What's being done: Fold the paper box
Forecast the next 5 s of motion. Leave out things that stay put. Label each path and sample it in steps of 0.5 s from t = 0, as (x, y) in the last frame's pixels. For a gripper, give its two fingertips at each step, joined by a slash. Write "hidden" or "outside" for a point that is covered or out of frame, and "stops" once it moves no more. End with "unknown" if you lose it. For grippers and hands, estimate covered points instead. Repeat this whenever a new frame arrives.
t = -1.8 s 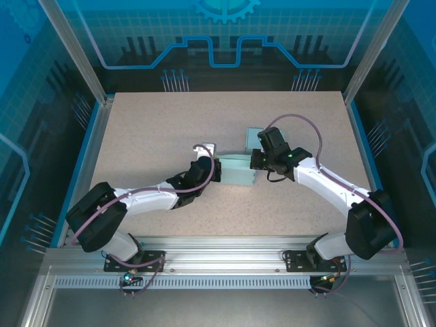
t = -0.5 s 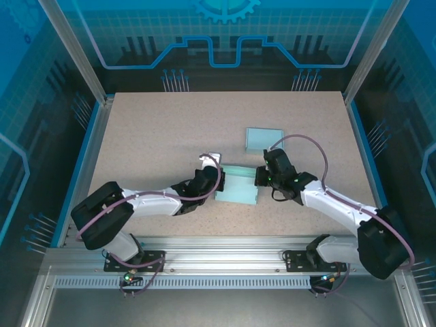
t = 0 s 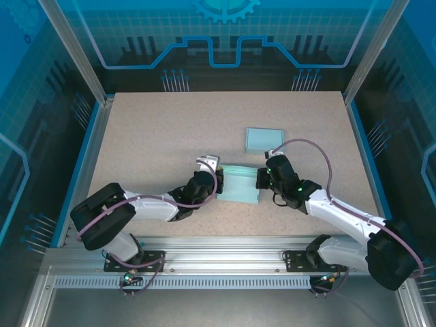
light blue paper box: (239, 183) (245, 174) (243, 172) (242, 176) (239, 178) (236, 183) (237, 183) (238, 181) stops
robot's left gripper: (220, 168)/(220, 168) (226, 160)/(226, 160) (226, 158)/(226, 158) (224, 162)/(224, 163) (219, 170)/(228, 175) (212, 173)/(230, 182) (202, 167)/(222, 167) (211, 175)/(225, 174) (216, 177)/(226, 176) stops
robot's right gripper: (260, 171)/(260, 171) (265, 164)/(265, 164) (264, 165)/(265, 165) (261, 174)/(262, 174) (260, 176)/(261, 176) (259, 176)/(259, 176) (258, 176)/(259, 176) (259, 177)/(260, 177) (260, 179)/(260, 179) (254, 168)/(263, 167) (256, 174)/(264, 175)

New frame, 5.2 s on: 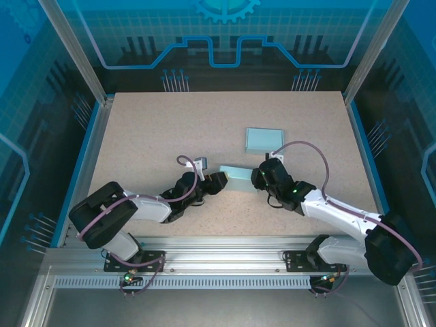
robot's left gripper: (218, 177)/(226, 176) (217, 176)/(221, 175) (215, 175)/(220, 174) (216, 173)/(221, 172) (218, 173)/(221, 172) (219, 173)/(222, 172) (219, 173)/(222, 172) (218, 172)/(222, 172) (204, 171)/(214, 171) (201, 153)/(218, 163) (228, 169)/(227, 192)
robot's right gripper: (256, 173)/(262, 174) (258, 173)/(263, 174) (251, 173)/(264, 175) (242, 172)/(264, 176) (244, 177)/(259, 179) (251, 186)/(269, 188) (251, 189)/(261, 190) (255, 190)/(260, 190) (254, 188)/(263, 189) (253, 175)/(276, 175) (266, 178)/(290, 179)

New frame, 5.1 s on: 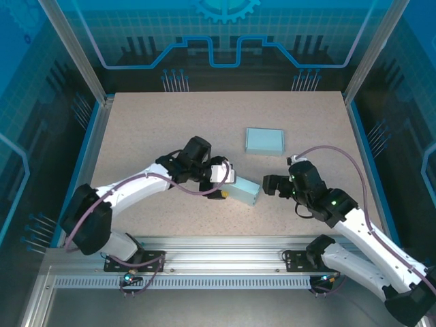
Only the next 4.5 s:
light blue paper box: (240, 187) (240, 187) (237, 177) (226, 157) (213, 140) stops
robot's left gripper: (229, 170)/(227, 193) (237, 170)/(233, 192) (239, 175)/(237, 184) (221, 149)/(222, 158) (212, 141)/(215, 161) (195, 137)/(210, 157) (146, 151)/(171, 155) (144, 156)/(167, 157) (144, 151)/(166, 152) (144, 151)/(166, 152)
robot's right gripper: (268, 179)/(293, 180) (273, 185)/(298, 187) (277, 187)/(303, 189) (280, 189)/(305, 192) (281, 192)/(306, 196) (283, 182)/(309, 185) (276, 168)/(303, 163) (291, 158)/(317, 157) (284, 159)/(308, 156) (283, 151)/(306, 148)

